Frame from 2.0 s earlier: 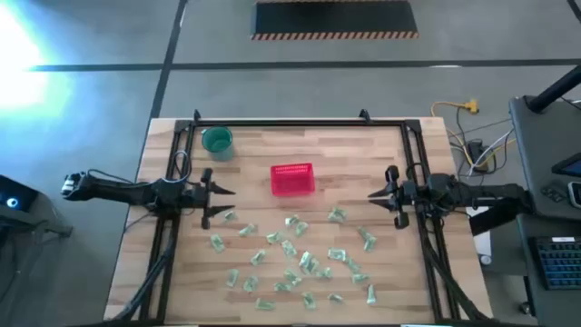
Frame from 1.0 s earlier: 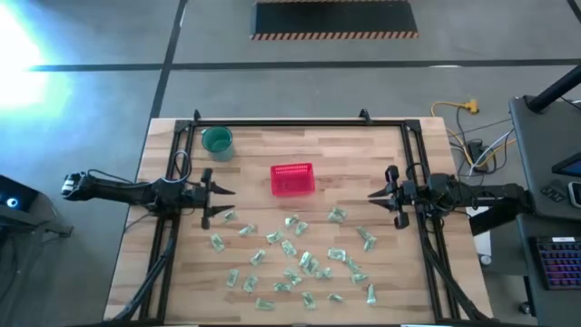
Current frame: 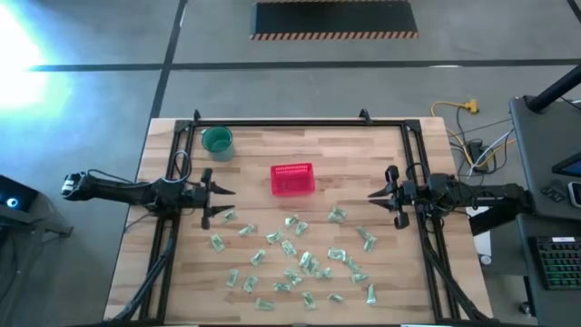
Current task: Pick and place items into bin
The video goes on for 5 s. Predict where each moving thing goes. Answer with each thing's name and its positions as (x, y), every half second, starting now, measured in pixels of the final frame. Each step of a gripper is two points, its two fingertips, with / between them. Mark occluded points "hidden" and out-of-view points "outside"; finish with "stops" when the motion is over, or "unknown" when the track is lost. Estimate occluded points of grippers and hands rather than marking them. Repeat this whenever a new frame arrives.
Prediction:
robot's left gripper: (235, 196)/(235, 206) (235, 196)/(235, 206) (235, 196)/(235, 206) (235, 191)/(235, 202) (232, 179)/(234, 190) (227, 168)/(231, 178) (228, 171)/(232, 181) (235, 179)/(238, 189) (239, 191)/(240, 201) (232, 199)/(234, 208) (231, 206)/(232, 215)

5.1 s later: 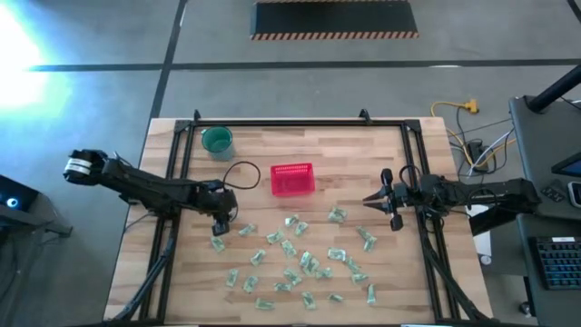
small green candy packet: (230, 216) (231, 216) hidden (290, 180) (298, 180) stops
small green candy packet: (340, 213) (340, 213) (340, 213) (340, 213) (340, 213) (340, 213) (340, 213) (339, 213) (334, 208) (314, 186) (303, 176)
robot's left gripper: (231, 207)/(232, 216) (232, 213)/(232, 214) (263, 193)/(263, 193) (285, 178)/(285, 178) (287, 173)/(288, 179) (273, 171)/(275, 181) (259, 185)/(260, 196) (255, 188)/(257, 199) (254, 193)/(255, 204) (245, 201)/(247, 211) (244, 208)/(246, 218)
robot's right gripper: (363, 204)/(363, 202) (363, 205)/(362, 203) (362, 205)/(362, 202) (362, 204)/(362, 201) (361, 205)/(361, 202) (356, 209)/(355, 207) (341, 212)/(341, 206) (338, 212)/(339, 206) (336, 208)/(336, 208) (314, 183)/(314, 183) (304, 176)/(304, 176)

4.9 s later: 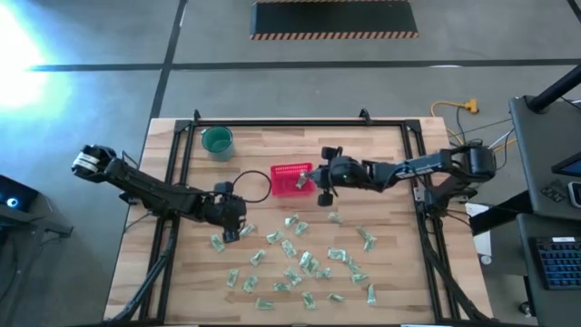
small green candy packet: (305, 174) (294, 180) (283, 186) stops
small green candy packet: (247, 231) (247, 231) (247, 231) (249, 230) hidden (277, 193) (281, 189) stops
robot's left gripper: (244, 207)/(246, 218) (244, 210)/(245, 221) (246, 219)/(247, 229) (247, 225)/(247, 233) (252, 221)/(252, 221) (275, 191)/(275, 191) (276, 178)/(276, 179) (277, 172)/(278, 182) (268, 174)/(269, 185) (256, 178)/(257, 189) (252, 185)/(253, 197)
robot's right gripper: (306, 175)/(306, 175) (301, 178)/(301, 173) (308, 187)/(307, 179) (310, 188)/(309, 182) (313, 189)/(312, 183) (314, 191)/(314, 187) (320, 210)/(319, 206) (327, 220)/(327, 215) (332, 222)/(333, 216) (333, 218)/(334, 213) (334, 215)/(335, 214)

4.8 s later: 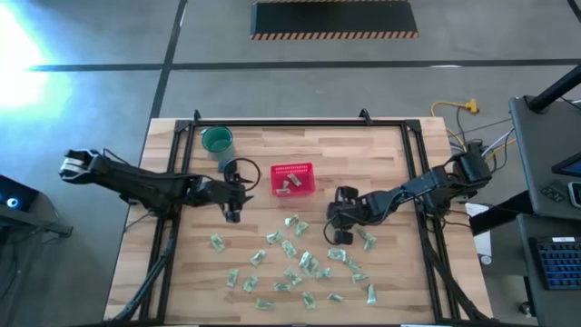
small green candy packet: hidden hidden (312, 188) (302, 180) (299, 186) stops
small green candy packet: (217, 243) (217, 243) (217, 243) (217, 243) (217, 243) hidden hidden hidden hidden (257, 197) (272, 178)
robot's left gripper: (252, 182)/(253, 194) (251, 188)/(251, 200) (245, 201)/(246, 212) (246, 208)/(248, 219) (245, 209)/(247, 220) (227, 227)/(229, 237) (220, 240)/(222, 251) (220, 241)/(221, 247) (234, 234)/(234, 234) (263, 199)/(263, 200) (275, 181)/(275, 181)
robot's right gripper: (334, 218)/(335, 214) (331, 212)/(331, 212) (314, 187)/(314, 187) (303, 178)/(303, 178) (301, 180)/(301, 175) (305, 193)/(304, 185) (306, 197)/(304, 190) (306, 197)/(305, 190) (307, 198)/(305, 191) (310, 203)/(309, 197) (318, 219)/(317, 214)

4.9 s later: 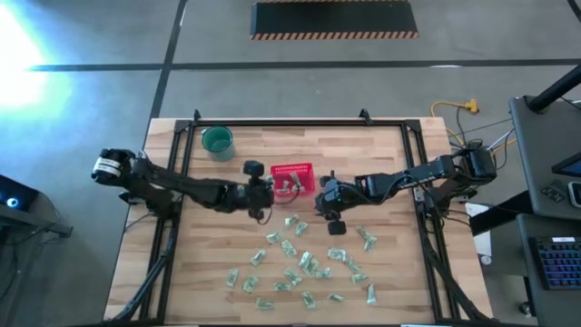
small green candy packet: (271, 179) (276, 174) (282, 172) (290, 179) stops
small green candy packet: (364, 233) hidden hidden hidden hidden hidden hidden (318, 197) (300, 174) stops
robot's left gripper: (272, 182)/(272, 183) (280, 172)/(280, 173) (284, 172)/(284, 174) (289, 169)/(289, 180) (288, 173)/(287, 186) (284, 192)/(280, 207) (264, 220)/(257, 235) (257, 216)/(255, 231) (265, 223)/(264, 237) (267, 223)/(266, 238) (273, 225)/(272, 239)
robot's right gripper: (316, 215)/(315, 210) (334, 222)/(335, 218) (350, 228)/(352, 224) (354, 229)/(357, 223) (361, 229)/(365, 224) (361, 233)/(364, 229) (348, 221)/(348, 221) (318, 195)/(318, 195) (303, 175)/(303, 175) (301, 172)/(300, 168) (303, 179)/(301, 170)

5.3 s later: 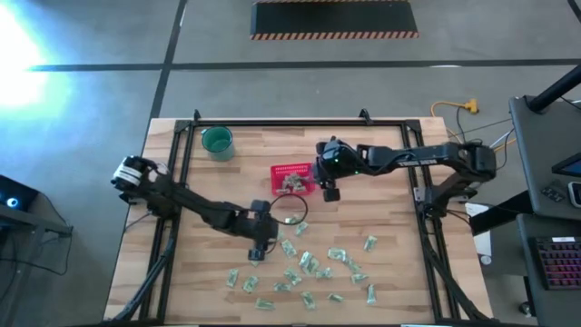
small green candy packet: (274, 237) (274, 237) hidden hidden (287, 177) stops
robot's left gripper: (275, 227)/(274, 240) (273, 229)/(273, 238) (272, 232)/(272, 232) (276, 195)/(276, 196) (281, 178)/(281, 178) (281, 174)/(281, 178) (279, 171)/(278, 182) (269, 174)/(269, 185) (263, 174)/(264, 185) stops
robot's right gripper: (310, 182)/(309, 173) (330, 193)/(329, 185) (354, 201)/(355, 195) (353, 209)/(355, 205) (339, 221)/(340, 217) (332, 225)/(333, 221) (345, 235)/(346, 232) (362, 243)/(363, 240) (370, 242)/(373, 237) (370, 244)/(374, 237) (366, 240)/(366, 240)

